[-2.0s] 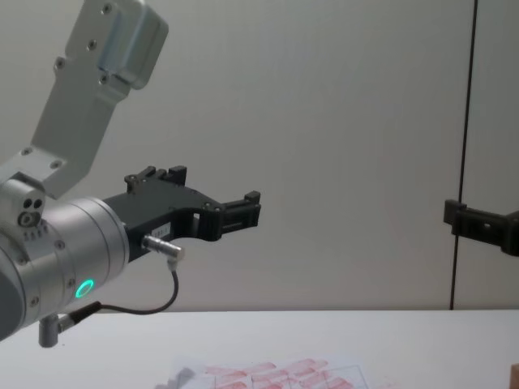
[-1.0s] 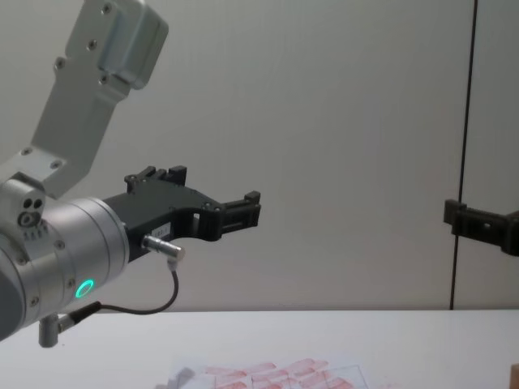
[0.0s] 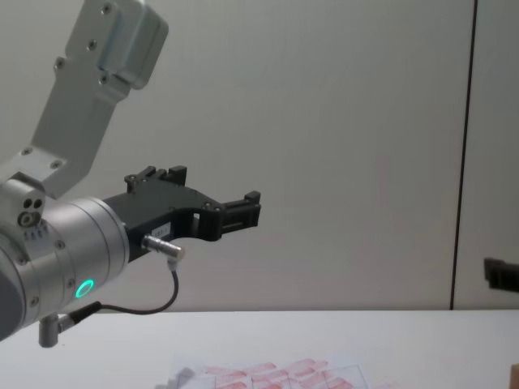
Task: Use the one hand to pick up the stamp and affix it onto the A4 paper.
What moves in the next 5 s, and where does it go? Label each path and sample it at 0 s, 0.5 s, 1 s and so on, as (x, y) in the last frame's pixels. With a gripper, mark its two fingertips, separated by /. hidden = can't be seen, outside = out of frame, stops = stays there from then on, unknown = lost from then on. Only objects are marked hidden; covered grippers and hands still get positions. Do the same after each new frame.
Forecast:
wooden stamp: (516, 379) (516, 379) (516, 379) (516, 379) (516, 380) (517, 382) (517, 385) (517, 385) (516, 343) (480, 325) (421, 348)
right gripper: (488, 269)/(517, 247) (495, 323)/(517, 297) (495, 356)/(517, 330) (508, 378)/(517, 351) (517, 385)/(517, 363) outside outside outside (517, 330)/(517, 320) (480, 325)/(488, 315) (417, 348)/(435, 337)

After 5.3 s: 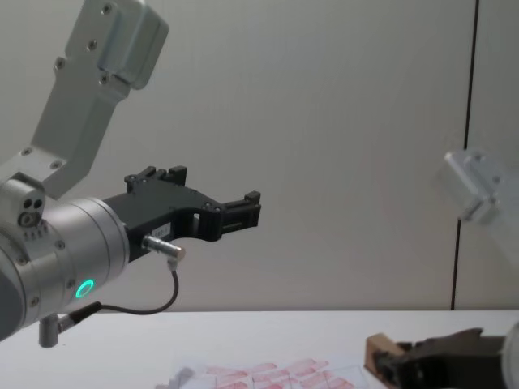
wooden stamp: (386, 362) (356, 383) (338, 387) hidden hidden (338, 387) (378, 343) (467, 334) (502, 348) (517, 365) (517, 377)
right gripper: (379, 361)/(404, 351) (349, 384)/(376, 380) (334, 387)/(361, 387) (327, 387)/(354, 387) (328, 387)/(354, 387) (333, 387)/(360, 387) (371, 348)/(398, 341) (459, 340)/(487, 331) (499, 354)/(513, 345) (516, 370)/(517, 358) (500, 372)/(517, 349)

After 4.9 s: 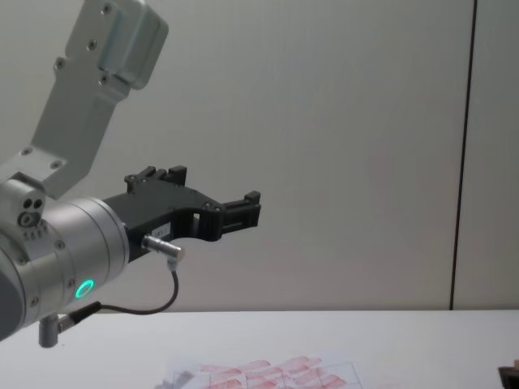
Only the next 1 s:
right gripper: (504, 377)/(517, 354) (485, 352)/(517, 328) (500, 292)/(517, 272)

